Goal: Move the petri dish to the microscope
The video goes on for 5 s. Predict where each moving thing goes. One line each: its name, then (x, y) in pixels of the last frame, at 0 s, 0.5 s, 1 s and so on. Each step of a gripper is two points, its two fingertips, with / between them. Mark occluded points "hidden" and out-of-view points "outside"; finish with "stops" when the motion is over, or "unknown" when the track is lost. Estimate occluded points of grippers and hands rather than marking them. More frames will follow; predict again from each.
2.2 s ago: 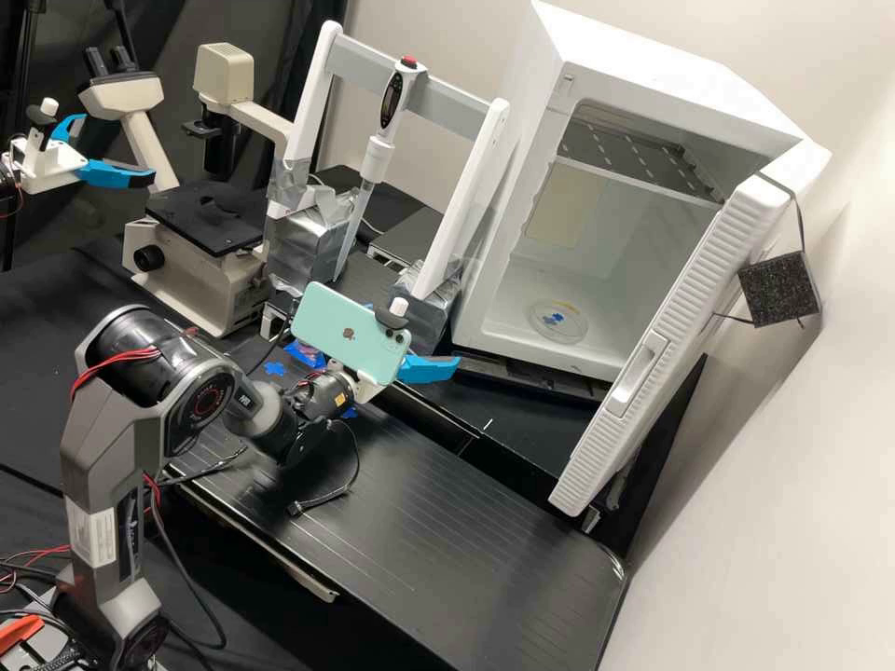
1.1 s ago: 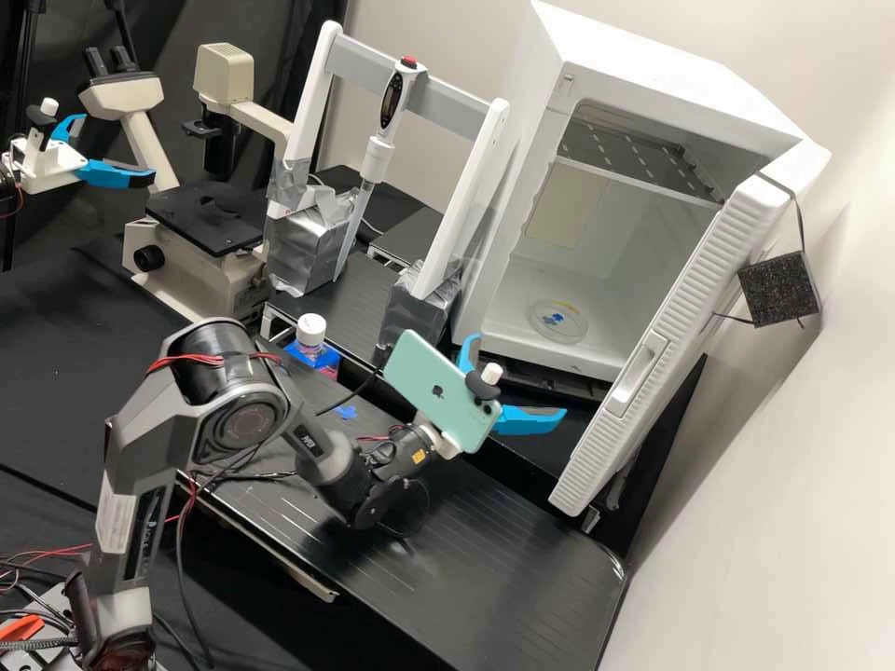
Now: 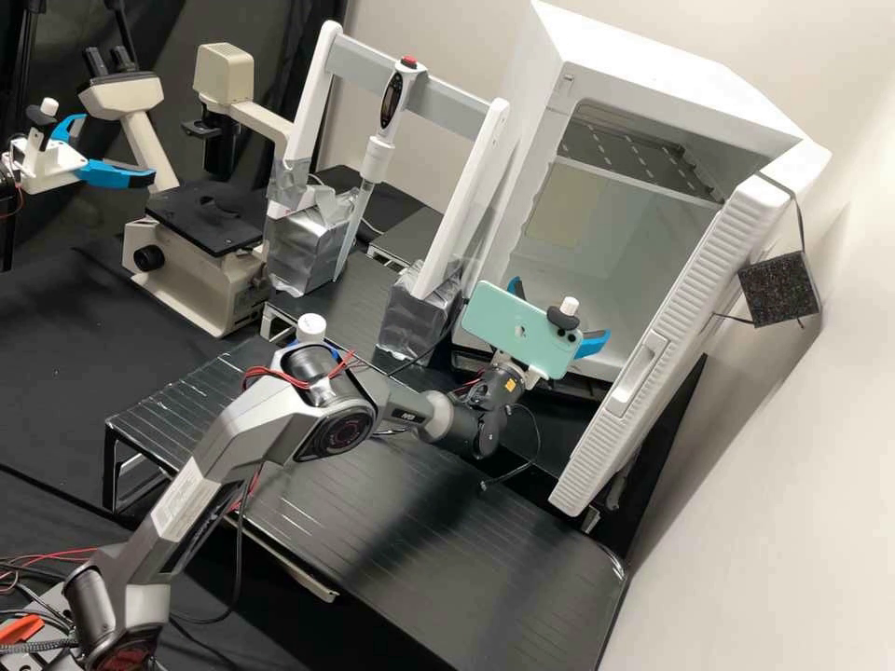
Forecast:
clear petri dish: (558, 320) hidden hidden hidden hidden hidden hidden hidden hidden (516, 359) (398, 308)
robot's right gripper: (606, 334)/(516, 281) (605, 344)/(517, 297) (608, 339)/(518, 296) (600, 330)/(532, 299) (600, 329)/(538, 301) (601, 329)/(539, 301) (601, 329)/(539, 301) (603, 337)/(541, 307) (608, 344)/(543, 308) (571, 377)/(504, 334) (440, 318)/(362, 290)

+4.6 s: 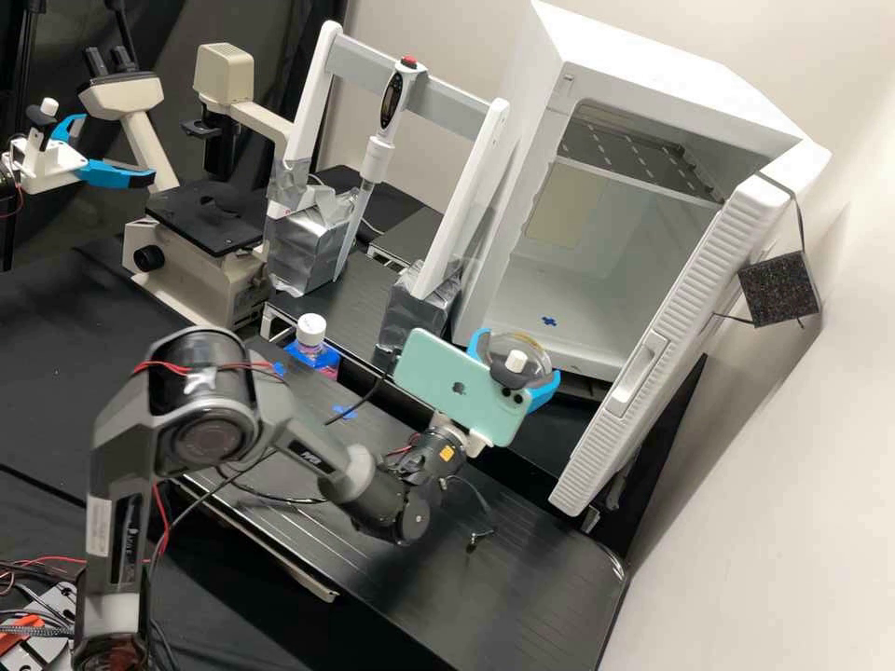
clear petri dish: (516, 359) (369, 295) (221, 231) (172, 197) hidden hidden hidden hidden hidden hidden hidden
robot's right gripper: (555, 375)/(486, 332) (403, 297)/(321, 275) (270, 223)/(175, 223) (216, 170)/(121, 174) (220, 179)/(137, 182) (219, 194)/(143, 193) (224, 203)/(151, 199) (228, 195)/(158, 191) (238, 192)/(169, 187) (254, 193)/(154, 185) (256, 193)/(157, 188)

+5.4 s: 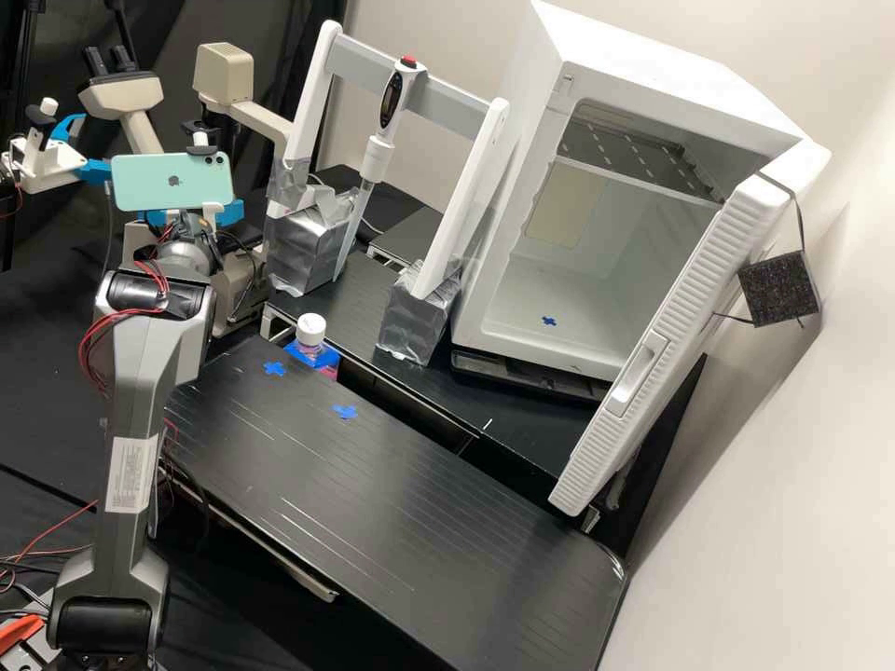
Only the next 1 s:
robot's right gripper: (243, 200)/(140, 199) (245, 192)/(129, 192) (316, 224)/(184, 203)

